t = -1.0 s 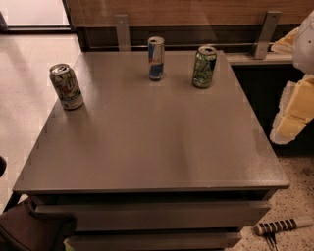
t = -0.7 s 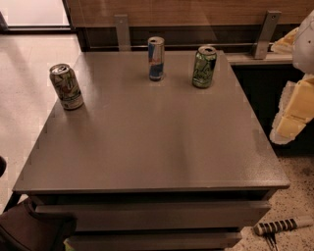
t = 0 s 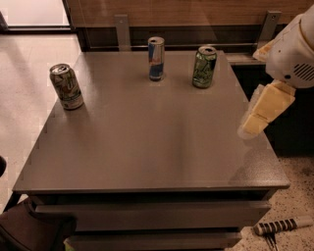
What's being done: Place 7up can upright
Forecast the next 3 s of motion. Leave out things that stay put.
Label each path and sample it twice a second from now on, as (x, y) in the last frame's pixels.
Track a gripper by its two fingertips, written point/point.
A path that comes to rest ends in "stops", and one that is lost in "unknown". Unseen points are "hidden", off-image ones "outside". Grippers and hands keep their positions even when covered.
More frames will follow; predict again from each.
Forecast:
white robot gripper with yellow padded fingers: (243, 135)/(255, 55) (194, 142)/(225, 78) (158, 130)/(200, 72) (144, 106)/(197, 49) (140, 98)/(197, 41) (115, 96)/(169, 44) (89, 94)/(140, 47)

